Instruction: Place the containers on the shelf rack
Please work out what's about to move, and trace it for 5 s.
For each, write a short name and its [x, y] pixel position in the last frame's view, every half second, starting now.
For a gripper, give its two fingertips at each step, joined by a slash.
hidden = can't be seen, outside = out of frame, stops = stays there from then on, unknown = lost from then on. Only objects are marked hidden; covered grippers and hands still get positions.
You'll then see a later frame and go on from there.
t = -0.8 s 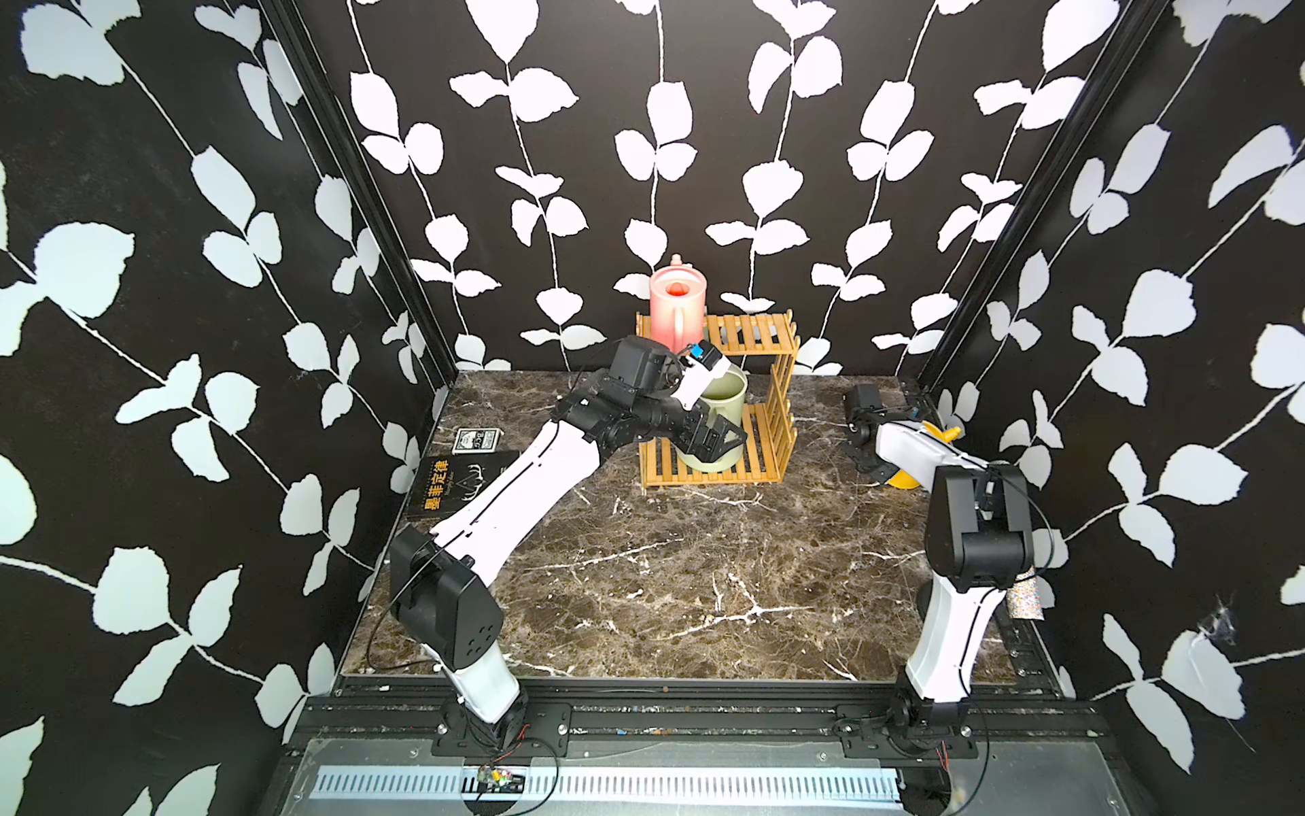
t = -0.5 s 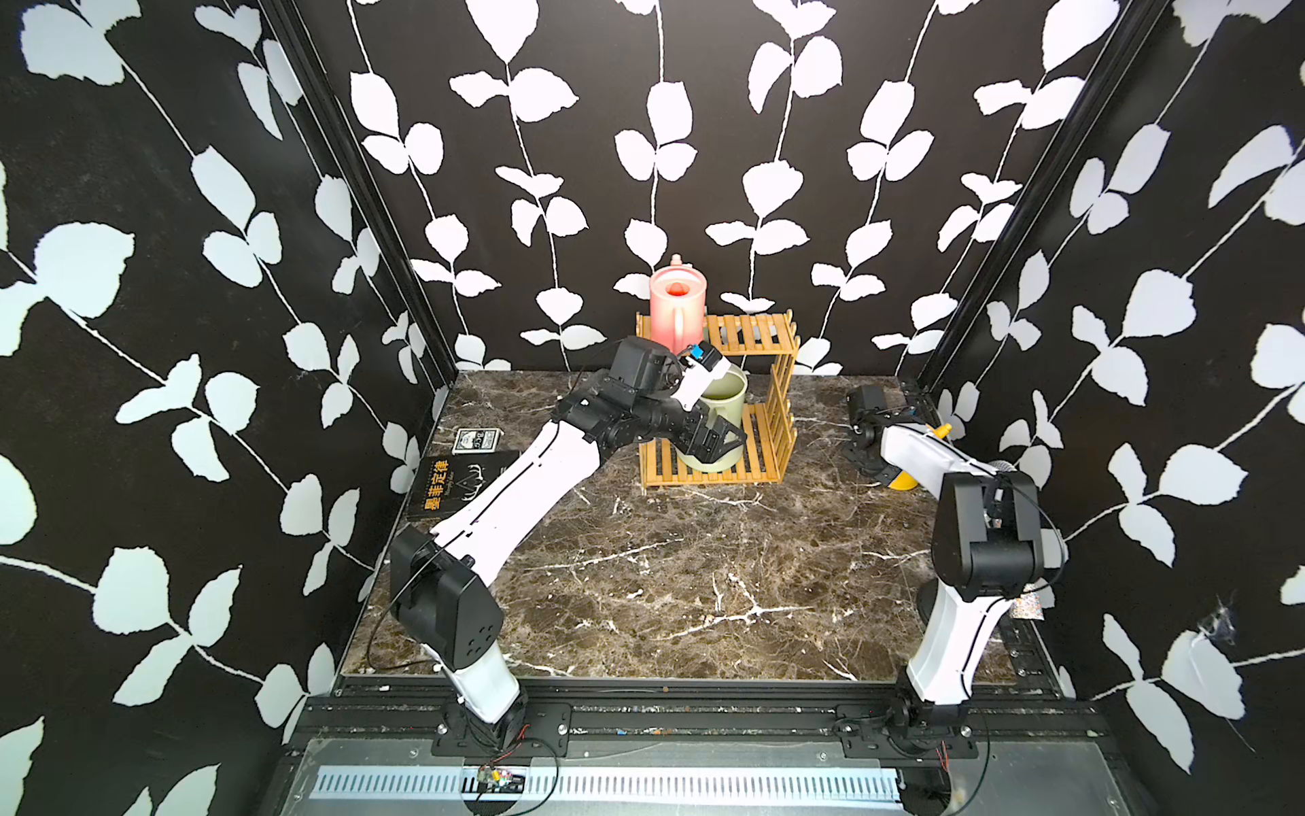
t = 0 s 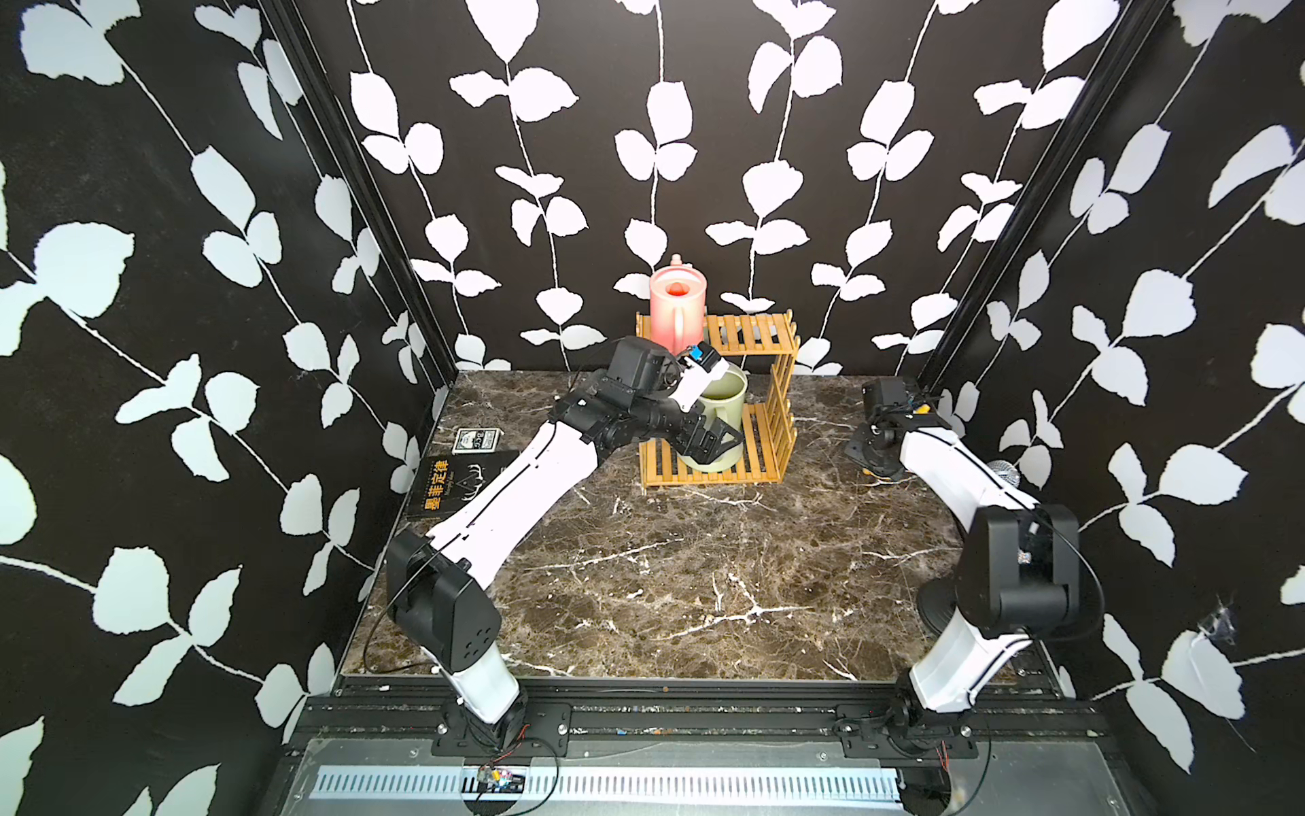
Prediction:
yellow watering can: [899, 437] [873, 396] [834, 333] [785, 302] [765, 308] stops
robot's left gripper: [707, 411]/[741, 439] [700, 409]/[735, 440] [687, 399]/[723, 432] [677, 397]/[714, 430] [675, 397]/[712, 430] [675, 398]/[712, 430] [675, 398]/[712, 431] [674, 400]/[711, 432] [670, 399]/[707, 433] [616, 393]/[657, 421] [542, 414]/[587, 430]
robot's right gripper: [867, 456]/[874, 460] [858, 423]/[865, 426] [826, 363]/[834, 364] [785, 338]/[793, 337] [762, 341]/[770, 340] [750, 343]/[757, 343] [755, 341]/[767, 339] [759, 340]/[772, 338] [763, 341]/[783, 338] [794, 366]/[828, 361] [842, 413]/[901, 411]

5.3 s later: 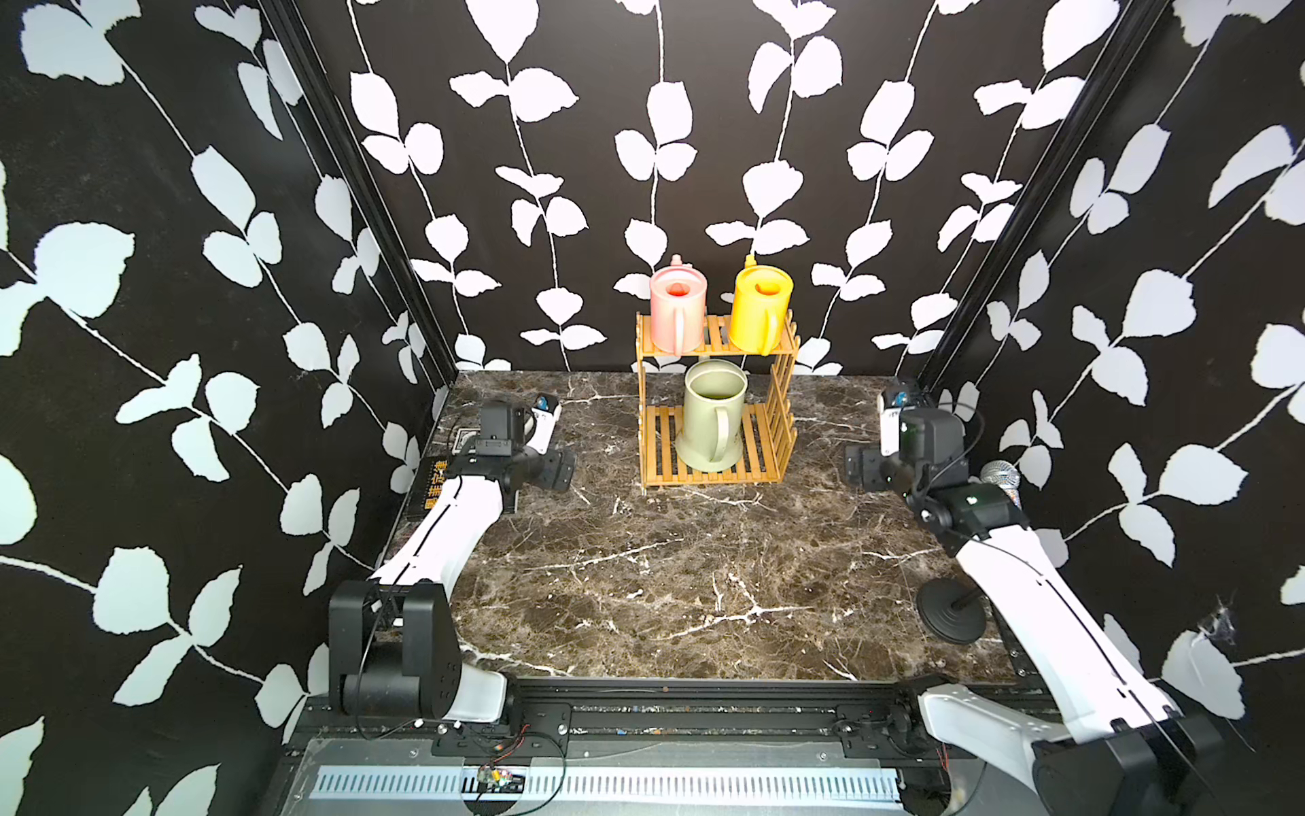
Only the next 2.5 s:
robot's left gripper: [529, 448]/[574, 463] [533, 464]/[576, 478] [532, 477]/[575, 488] [518, 482]/[563, 488] stops
robot's right gripper: [847, 449]/[905, 445] [845, 494]/[899, 488] [849, 501]/[901, 497] [851, 490]/[902, 489] stops

